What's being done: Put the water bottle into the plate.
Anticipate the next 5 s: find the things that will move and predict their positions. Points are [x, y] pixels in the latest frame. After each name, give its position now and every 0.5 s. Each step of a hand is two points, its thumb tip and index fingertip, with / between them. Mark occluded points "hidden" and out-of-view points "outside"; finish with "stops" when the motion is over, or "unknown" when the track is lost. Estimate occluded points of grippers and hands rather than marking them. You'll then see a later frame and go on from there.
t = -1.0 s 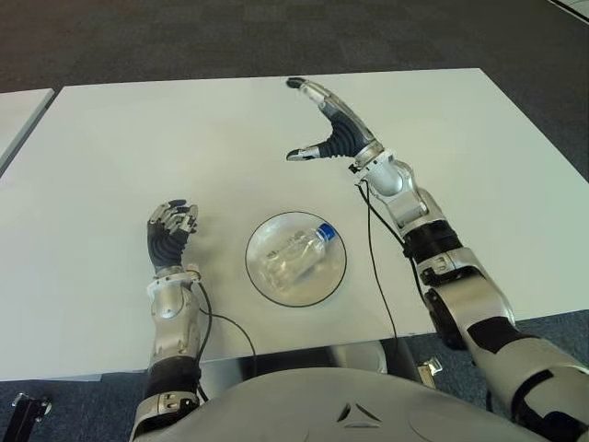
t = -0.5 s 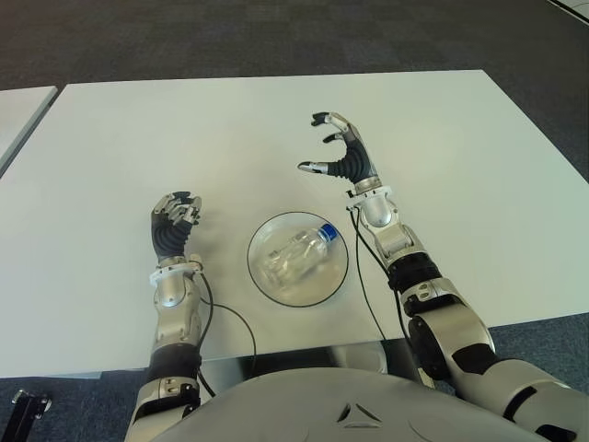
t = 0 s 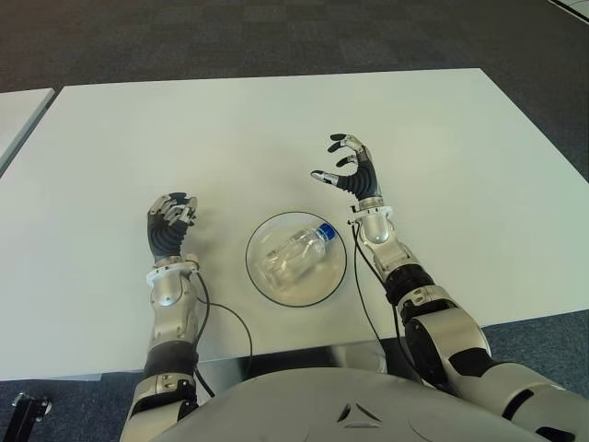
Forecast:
left robot hand: [193, 199]/[187, 197] [199, 201]/[191, 199] [198, 209]/[191, 206] [198, 210]/[192, 207] [200, 210]/[194, 207] [201, 208]/[195, 206] [202, 207]/[195, 204] [202, 205]/[196, 203] [203, 207]/[197, 204] [206, 209]/[200, 206] [207, 208]/[202, 206]
right robot hand: [312, 174]/[331, 137] [319, 183]/[335, 158] [332, 190]/[345, 173] [334, 190]/[346, 176] [334, 192]/[346, 179] [335, 194]/[347, 182] [337, 195]/[349, 183] [341, 192]/[352, 181] [338, 192]/[350, 182] [337, 192]/[348, 185] [336, 192]/[346, 186]

